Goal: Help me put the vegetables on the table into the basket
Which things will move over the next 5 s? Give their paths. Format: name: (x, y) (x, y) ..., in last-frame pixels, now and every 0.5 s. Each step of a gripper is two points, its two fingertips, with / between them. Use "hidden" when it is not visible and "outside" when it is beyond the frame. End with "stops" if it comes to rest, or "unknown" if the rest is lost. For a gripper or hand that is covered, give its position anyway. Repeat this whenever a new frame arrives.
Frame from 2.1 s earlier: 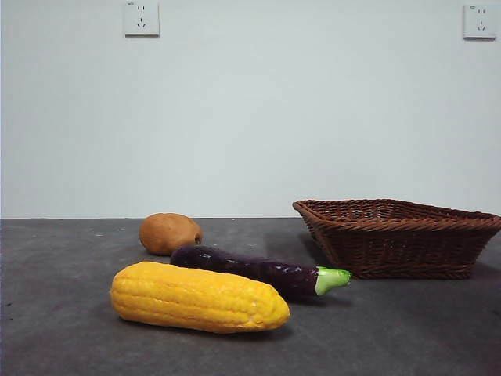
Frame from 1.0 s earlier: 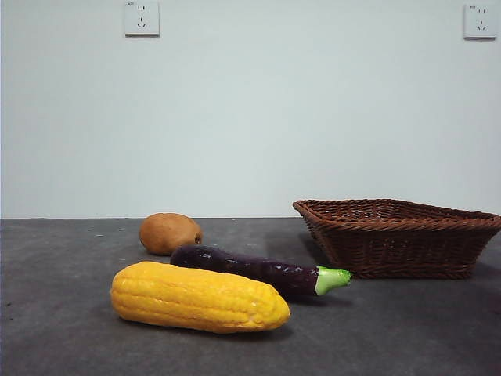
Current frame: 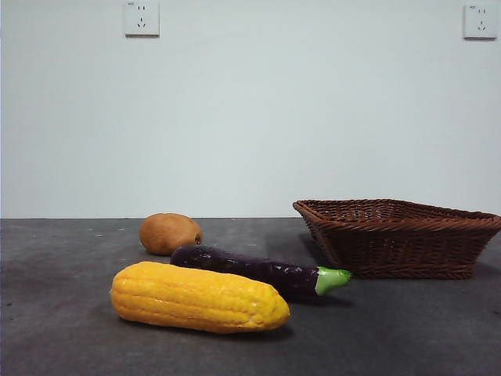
yellow corn cob: (200, 298) (200, 298) (200, 298) (200, 298) (200, 298) (200, 298) (200, 298) (200, 298) (200, 298) (190, 299) (181, 117)
brown wicker basket: (398, 238) (398, 238) (398, 238) (398, 238) (398, 238) (405, 208) (420, 130) (419, 82) (410, 77) (406, 76) (404, 96)
left gripper: outside (49, 89)/(47, 84) (52, 106)/(49, 101) (55, 129)/(52, 125) (63, 159)/(59, 154) (67, 161)/(76, 145) (44, 213)/(83, 169) (63, 304)/(113, 239) (139, 332)/(170, 269) (171, 329)/(185, 290) outside
right gripper: outside outside (474, 132)/(499, 149) (435, 152)/(499, 168) (411, 205)/(472, 219) (444, 190)/(453, 191) (467, 104)/(477, 104) (479, 54)/(488, 54) (469, 51)/(478, 51) (465, 51)/(474, 51) (457, 66)/(466, 66)

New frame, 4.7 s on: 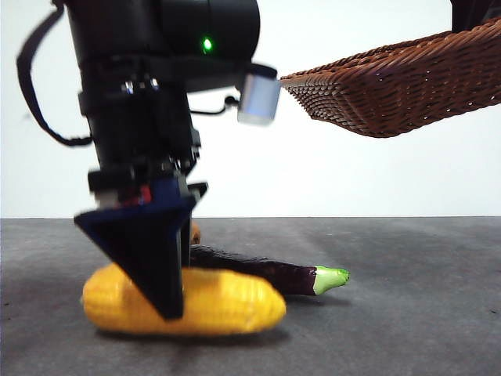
yellow corn cob: (184, 300) (179, 8) (229, 85) (273, 147) (365, 160) (373, 161) (376, 161) (377, 161) (377, 161) (360, 150) (316, 118)
brown potato: (170, 234) (170, 234) (170, 234) (170, 234) (170, 234) (170, 234) (170, 234) (170, 234) (164, 233) (229, 99) (241, 64)
brown wicker basket: (406, 77) (402, 108) (364, 118) (342, 125) (411, 141) (415, 143) (415, 146) (413, 146) (413, 146) (400, 134) (358, 106)
left gripper: (174, 317)/(183, 288) outside outside (209, 93)/(272, 33) (107, 102)/(169, 78) (123, 222)/(182, 189) (137, 228)/(192, 194) (132, 249)/(188, 218) (146, 249)/(186, 226) (210, 118)/(252, 88) (221, 79)/(260, 53)
right gripper: (464, 52)/(474, 52) (451, 75)/(461, 75) (402, 86)/(412, 86) (371, 93)/(382, 93) (454, 108)/(465, 108) (463, 111)/(474, 111) (462, 118)/(473, 119) (460, 120)/(471, 121) (460, 120)/(471, 121) (448, 104)/(459, 104) (411, 78)/(422, 78)

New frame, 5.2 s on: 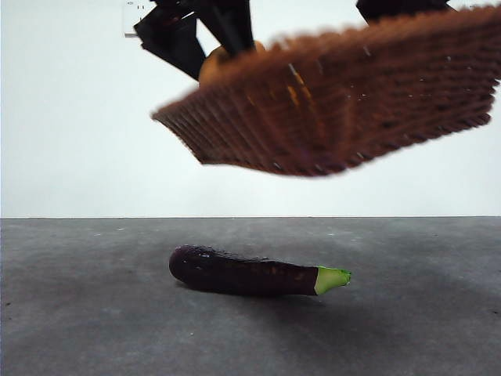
brown potato: (233, 74) hidden (342, 134) (400, 135) hidden hidden (385, 123) (379, 123) (354, 124) hidden hidden
purple eggplant: (258, 272) (258, 272) (258, 272) (258, 272) (258, 272) (258, 272) (255, 267) (255, 219) (301, 79) (316, 28) hidden
brown wicker basket: (335, 92) (340, 109) (416, 127) (457, 137) (438, 121) (439, 121) (440, 124) (436, 126) (421, 124) (373, 95) (360, 87)
left gripper: (213, 86)/(249, 64) (194, 75)/(249, 50) (186, 74)/(215, 46) (226, 203)/(246, 197) (247, 237)/(255, 243) (251, 263)/(257, 273) (248, 270)/(252, 280) (251, 221)/(259, 228) (287, 84)/(317, 73) (300, 28)/(345, 18) (280, 44)/(339, 9)
right gripper: (391, 67)/(403, 67) (385, 83)/(397, 83) (464, 100)/(474, 100) (499, 109)/(499, 109) (499, 96)/(499, 96) (499, 96)/(499, 96) (499, 97)/(499, 97) (497, 98)/(499, 98) (480, 96)/(488, 96) (432, 78)/(443, 78) (416, 74)/(427, 74)

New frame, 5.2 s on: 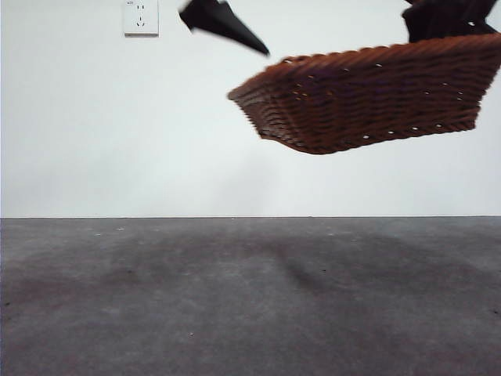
brown potato: hidden (324, 172) (332, 214) stops
brown wicker basket: (368, 92) (393, 187) (396, 240) stops
right gripper: (423, 78)/(434, 78) (434, 168)/(444, 168) (426, 215)/(450, 220) (413, 201)/(463, 215) outside outside outside (488, 30)/(499, 47) (465, 20)/(499, 39) stops

